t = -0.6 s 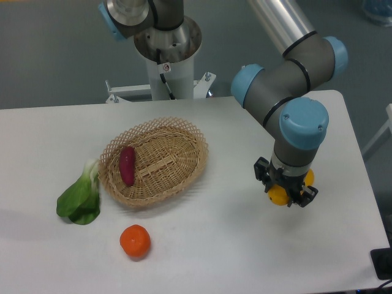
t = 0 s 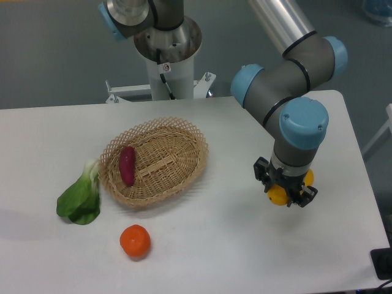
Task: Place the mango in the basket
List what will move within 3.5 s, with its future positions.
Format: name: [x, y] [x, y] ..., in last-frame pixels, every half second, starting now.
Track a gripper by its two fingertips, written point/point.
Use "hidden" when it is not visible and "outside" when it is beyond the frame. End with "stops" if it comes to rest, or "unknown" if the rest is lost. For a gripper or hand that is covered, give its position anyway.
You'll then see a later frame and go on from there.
yellow mango: [290, 187] [258, 177] [225, 167] [190, 156] [174, 154] [167, 156] stops
gripper: [290, 203]/[270, 190] [285, 203]/[265, 191] [223, 183]/[208, 169] [177, 172]/[166, 157] [161, 163]/[152, 147] [162, 168]/[148, 143] [178, 175]/[159, 151] [235, 188]/[209, 166]

